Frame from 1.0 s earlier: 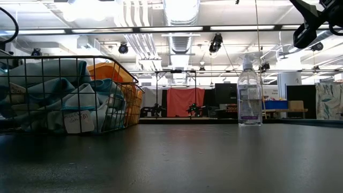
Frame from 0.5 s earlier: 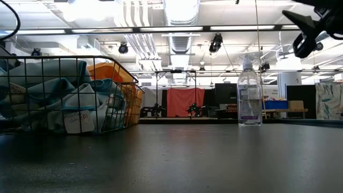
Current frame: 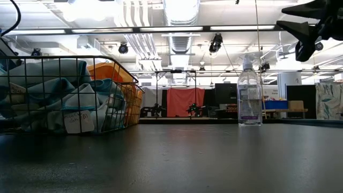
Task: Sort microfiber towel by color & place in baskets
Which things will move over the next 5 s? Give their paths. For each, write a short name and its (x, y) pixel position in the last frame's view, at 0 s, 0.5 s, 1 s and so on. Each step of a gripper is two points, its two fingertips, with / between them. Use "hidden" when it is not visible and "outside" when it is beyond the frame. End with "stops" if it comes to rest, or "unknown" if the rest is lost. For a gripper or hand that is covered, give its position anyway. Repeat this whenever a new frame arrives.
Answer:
left gripper: outside outside outside (53, 15)/(43, 7) (57, 20)/(49, 12) (61, 25)/(55, 18) (63, 27)/(58, 20) stops
right gripper: (277, 23)/(281, 10) (277, 35)/(279, 25) (278, 47)/(276, 39) (279, 54)/(275, 48) stops

